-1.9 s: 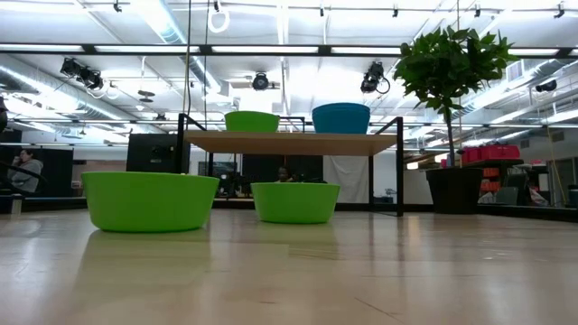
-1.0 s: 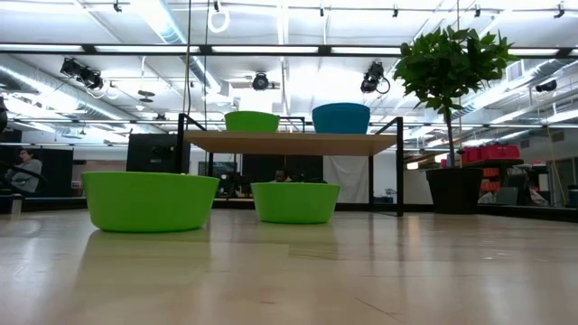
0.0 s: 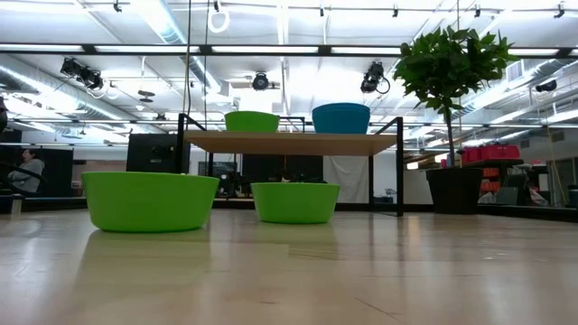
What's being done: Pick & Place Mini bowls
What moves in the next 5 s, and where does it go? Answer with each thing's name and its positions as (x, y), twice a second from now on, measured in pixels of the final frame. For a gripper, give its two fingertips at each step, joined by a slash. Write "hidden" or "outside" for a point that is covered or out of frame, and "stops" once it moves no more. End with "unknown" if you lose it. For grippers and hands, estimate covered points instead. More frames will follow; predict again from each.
robot's left gripper: outside outside outside outside outside outside outside outside outside outside (317, 15)/(323, 3)

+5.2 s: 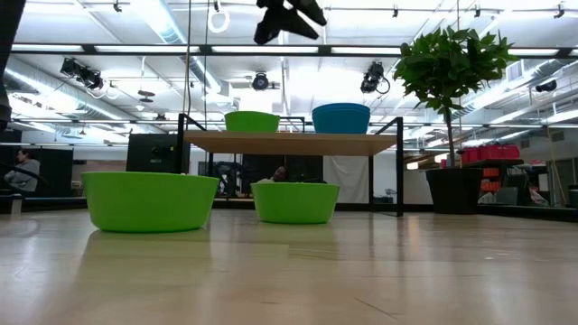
robot's left gripper: (318, 35)/(324, 22) (290, 57)/(299, 45) (273, 81)/(286, 71) (268, 122)/(282, 115) (253, 131)/(268, 127) (246, 157)/(261, 153) (251, 168)/(268, 164) (287, 161)/(305, 154) (256, 169)/(276, 166) (245, 182)/(265, 180) (242, 193)/(262, 193)

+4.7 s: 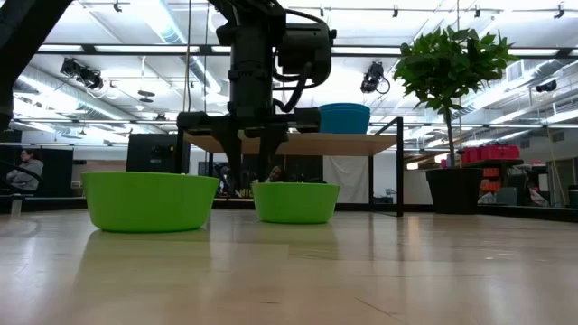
green mini bowl: (295, 202) (295, 202) (293, 202) (292, 202) (295, 189) (311, 130) (318, 75) (310, 51) (284, 61) (270, 68) (257, 88)
robot's left gripper: (243, 188)/(262, 187) (242, 193)/(259, 193) (243, 193)/(255, 193) (249, 193)/(250, 193) (247, 180)/(247, 180) (270, 120)/(270, 120) (288, 69)/(288, 69) (280, 53)/(280, 53) (259, 62)/(259, 62) (246, 69)/(246, 69) (235, 87)/(235, 87)

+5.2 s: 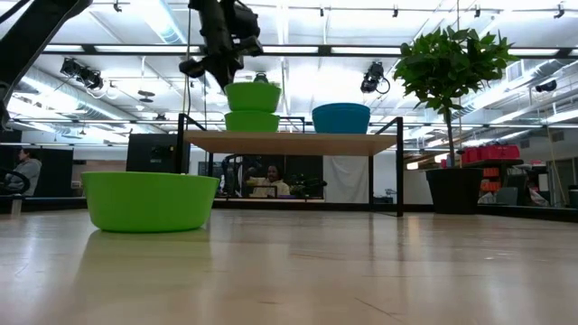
green mini bowl: (252, 97) (250, 103) (251, 107) (250, 111) (247, 116) stops
robot's left gripper: (229, 97)/(229, 97) (227, 102)/(228, 102) (229, 106)/(229, 106) (227, 109)/(227, 109) (226, 111)/(230, 109) (224, 108)/(231, 105) (228, 96)/(233, 93) (252, 84)/(252, 84) (291, 53)/(291, 53) (270, 66)/(270, 66) (263, 74)/(263, 74)

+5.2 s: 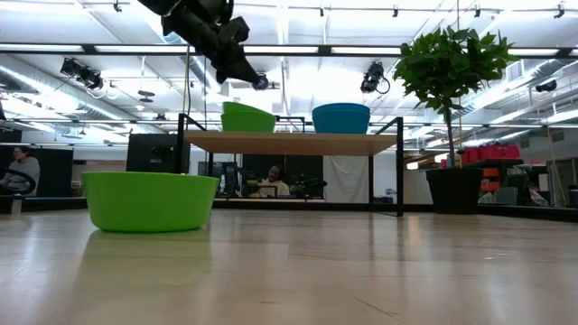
robot's left gripper: (260, 81)/(260, 81) (247, 102)/(247, 102) (238, 108)/(238, 108) (234, 112)/(234, 112) (231, 111)/(231, 111) (226, 112)/(226, 112) (228, 83)/(228, 83) (232, 64)/(232, 64) (217, 64)/(217, 63) (212, 79)/(218, 69) (201, 79)/(208, 61)

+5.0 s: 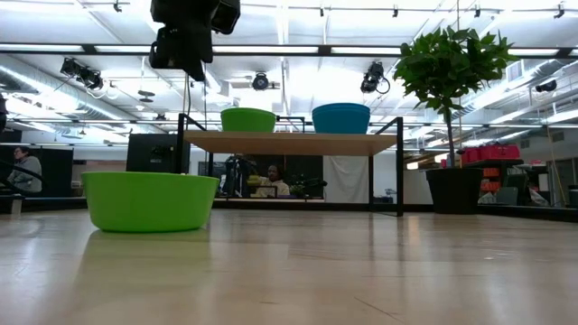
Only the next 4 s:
robot's left gripper: (201, 79)/(208, 61) (164, 107)/(174, 92) (147, 124)/(153, 109) (107, 164)/(109, 155) (107, 175)/(116, 165) (115, 179)/(131, 170) (113, 189)/(123, 181) (137, 183)/(150, 172) (112, 160)/(129, 152)

